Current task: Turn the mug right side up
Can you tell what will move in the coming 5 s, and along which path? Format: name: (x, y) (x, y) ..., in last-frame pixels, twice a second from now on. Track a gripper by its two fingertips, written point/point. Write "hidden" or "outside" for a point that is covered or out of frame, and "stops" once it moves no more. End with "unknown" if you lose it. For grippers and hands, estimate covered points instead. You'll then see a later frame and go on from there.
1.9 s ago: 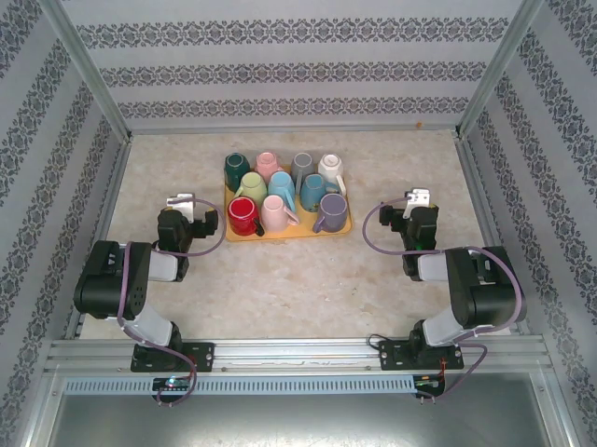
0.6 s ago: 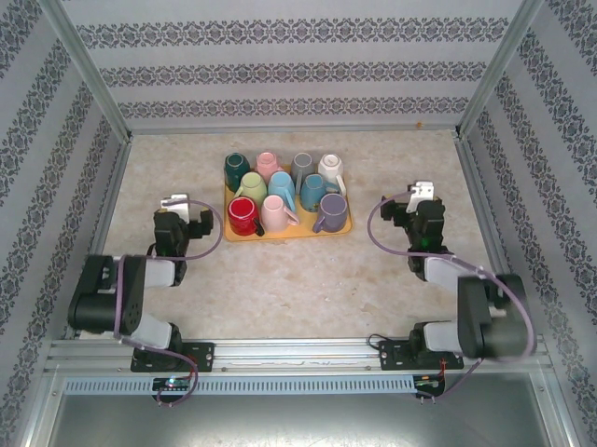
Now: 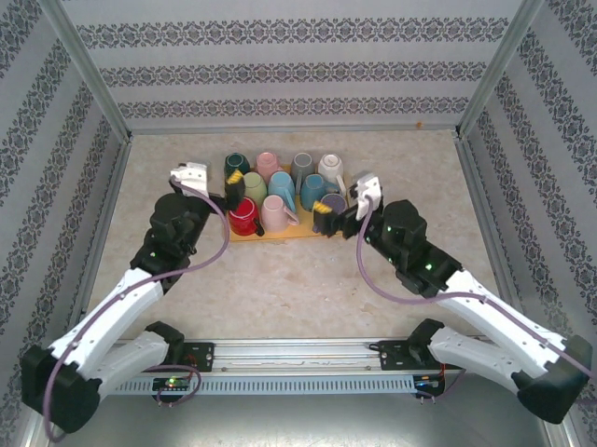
purple mug: (332, 213) (332, 213) (332, 213) (332, 213) (332, 213) (332, 213) (333, 198) (329, 170) (322, 141) (313, 144) (297, 156)
robot's left gripper: (198, 166)/(236, 172) (214, 199)/(253, 203) (213, 212)/(250, 209) (207, 217)/(244, 214) (205, 222)/(242, 218) (204, 226)/(240, 222) (203, 221)/(240, 217) (254, 194)/(279, 190) (295, 173)/(296, 162) (303, 165)/(299, 157) (304, 169)/(303, 167)
robot's right gripper: (318, 201)/(351, 184) (334, 199)/(371, 189) (333, 191)/(364, 203) (323, 196)/(353, 209) (318, 200)/(348, 212) (320, 206)/(347, 214) (325, 198)/(348, 206) (329, 155)/(345, 168) (328, 138)/(339, 147) (320, 145)/(329, 151) (319, 151)/(329, 155)

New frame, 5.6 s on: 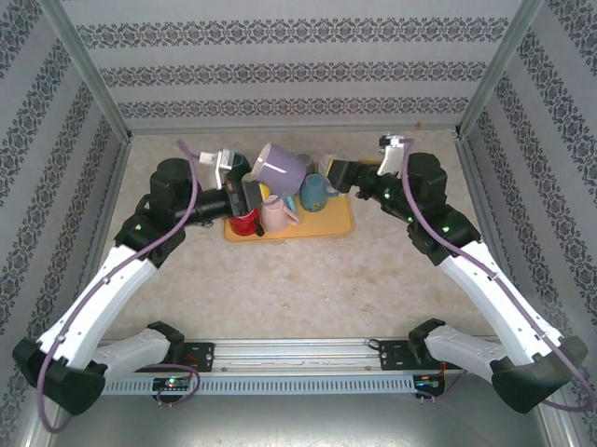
purple mug: (279, 170) hidden hidden hidden hidden (227, 255) stops
robot's left gripper: (267, 192)/(269, 192) (217, 268)/(222, 268) (220, 269)/(225, 270) (221, 268)/(228, 269) (214, 269)/(233, 271) (214, 238)/(237, 237) (227, 214)/(255, 202) (222, 218)/(250, 198) (229, 219)/(255, 200) (232, 223)/(254, 206) (229, 220)/(251, 203)
robot's right gripper: (331, 163)/(357, 164) (319, 187)/(350, 181) (320, 192)/(351, 187) (321, 197)/(352, 192) (324, 197)/(355, 192) (314, 203)/(343, 193) (318, 208)/(347, 200) (326, 214)/(357, 207) (332, 217)/(363, 210) stops

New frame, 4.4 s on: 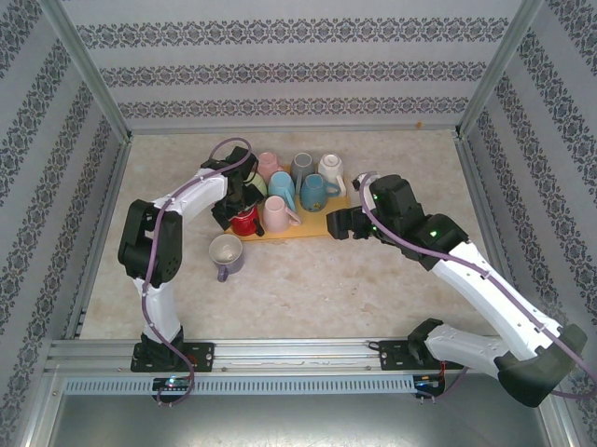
red mug: (244, 218) (243, 213) (244, 189) (268, 157) (275, 139) (277, 142) (273, 181) (268, 220) (264, 259) (263, 257) (261, 255)
robot's left gripper: (231, 223)/(255, 206) (231, 221)/(252, 205) (221, 200)/(242, 180) (256, 157)/(264, 147) (272, 143)/(266, 138) (275, 146)/(269, 143) (252, 163)/(262, 156) (186, 200)/(218, 186) (184, 210)/(217, 197) (186, 212)/(219, 200) (186, 215)/(218, 202)
robot's right gripper: (332, 218)/(363, 211) (331, 219)/(362, 212) (328, 212)/(359, 203) (309, 174)/(327, 175) (294, 160)/(299, 167) (288, 166)/(288, 168) (305, 186)/(307, 185) (292, 255)/(295, 251) (284, 268)/(286, 264) (286, 265)/(289, 262) (275, 272)/(284, 267)

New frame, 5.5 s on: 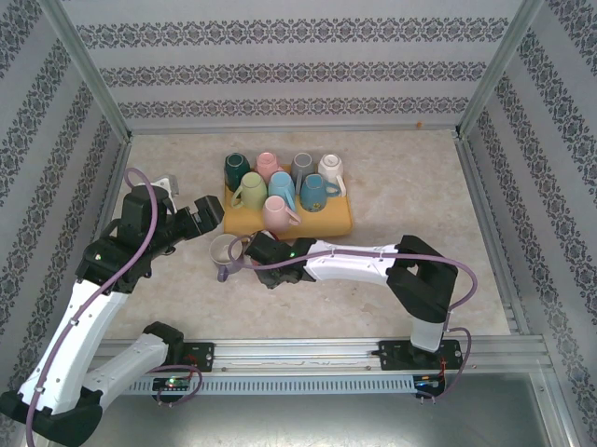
pale pink mug: (279, 214) (279, 214) (279, 214) (279, 214) (278, 215) (277, 215) (276, 216) (273, 216) (272, 215) (272, 216) (289, 186)
robot's left gripper: (184, 218)/(217, 206) (182, 222)/(215, 210) (190, 222)/(223, 211) (199, 224)/(232, 212) (193, 233)/(226, 221) (193, 238)/(226, 226) (194, 242)/(227, 230) stops
robot's right gripper: (266, 273)/(273, 269) (259, 277)/(271, 269) (264, 264)/(282, 253) (280, 208)/(305, 198) (265, 209)/(286, 198) (268, 212)/(288, 202) (264, 211)/(284, 201) (261, 219)/(283, 210) (257, 214)/(280, 202) (260, 218)/(280, 207) (263, 207)/(281, 199)

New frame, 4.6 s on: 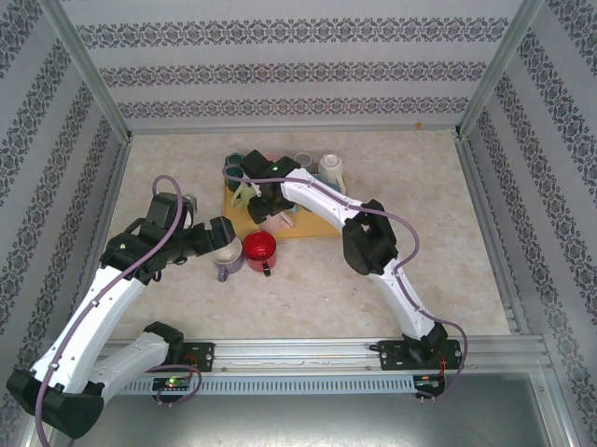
pale pink mug: (272, 216) (294, 178) (314, 147) (326, 144) (330, 142) (329, 144) (324, 187) hidden hidden hidden hidden
robot's left gripper: (197, 243)/(229, 232) (198, 236)/(231, 225) (250, 187)/(268, 183) (308, 171)/(309, 165) (324, 163)/(322, 161) (328, 167)/(328, 166) (314, 202)/(318, 202) (303, 247)/(308, 248) (293, 260)/(298, 261) (288, 265)/(292, 266) (284, 262)/(294, 263)
robot's right gripper: (262, 216)/(278, 207) (263, 198)/(282, 191) (316, 132)/(330, 146) (330, 128)/(333, 150) (338, 130)/(336, 152) (342, 130)/(339, 156) (383, 168)/(398, 187) (371, 195)/(393, 205) (373, 207)/(397, 217) (371, 217)/(396, 226) (372, 220)/(397, 229)

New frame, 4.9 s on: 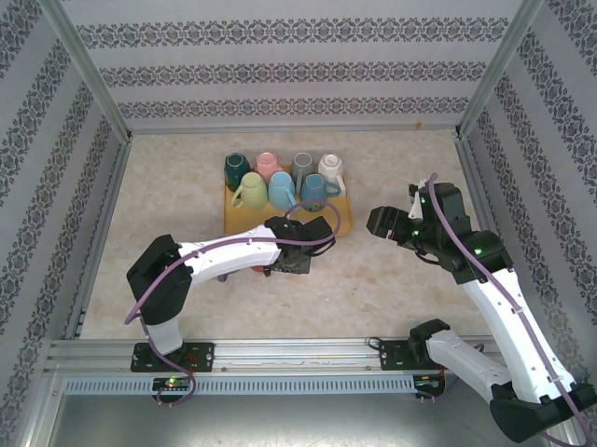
robot's left gripper: (284, 262)/(293, 263) (281, 261)/(294, 263) (277, 237)/(298, 241) (260, 185)/(281, 192) (272, 182)/(296, 179) (266, 188)/(291, 180) (267, 188)/(291, 179) (269, 187)/(292, 177) (269, 188)/(291, 178) (270, 188)/(288, 179) (270, 193)/(287, 184)
robot's right gripper: (372, 220)/(397, 229) (373, 220)/(398, 229) (371, 219)/(398, 226) (360, 222)/(385, 223) (367, 228)/(393, 232) (370, 236)/(395, 241) (370, 242)/(395, 248) (368, 243)/(393, 249) stops

